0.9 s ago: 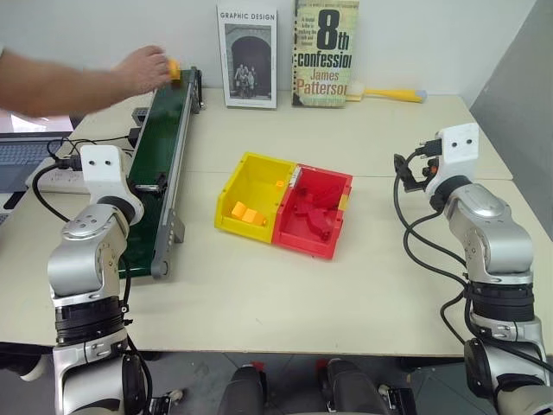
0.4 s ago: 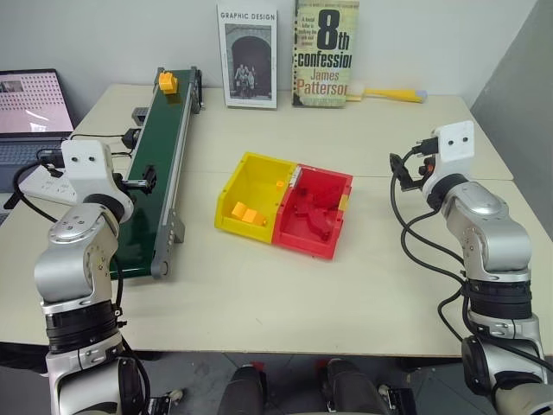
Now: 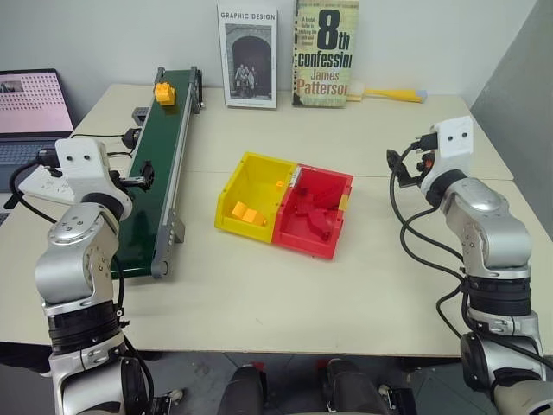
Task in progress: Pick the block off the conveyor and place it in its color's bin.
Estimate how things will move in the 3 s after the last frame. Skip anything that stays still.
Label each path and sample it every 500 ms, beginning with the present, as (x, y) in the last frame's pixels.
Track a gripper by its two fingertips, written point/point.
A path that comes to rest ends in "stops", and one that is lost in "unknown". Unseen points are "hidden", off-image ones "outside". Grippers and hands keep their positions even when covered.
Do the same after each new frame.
yellow toy block: (165, 94) (160, 111) (155, 130) (148, 154) (143, 177) (167, 176) (260, 191)
left gripper: (104, 164)/(149, 162) (104, 162)/(149, 159) (106, 161)/(150, 158) (116, 165)/(156, 163) (124, 174)/(149, 169) (152, 168)/(173, 165) (256, 168)/(271, 181)
right gripper: (389, 151)/(431, 147) (334, 168)/(359, 140) (314, 176)/(333, 140) (313, 181)/(332, 143) (317, 179)/(336, 141) (323, 178)/(341, 139) (327, 185)/(344, 139)

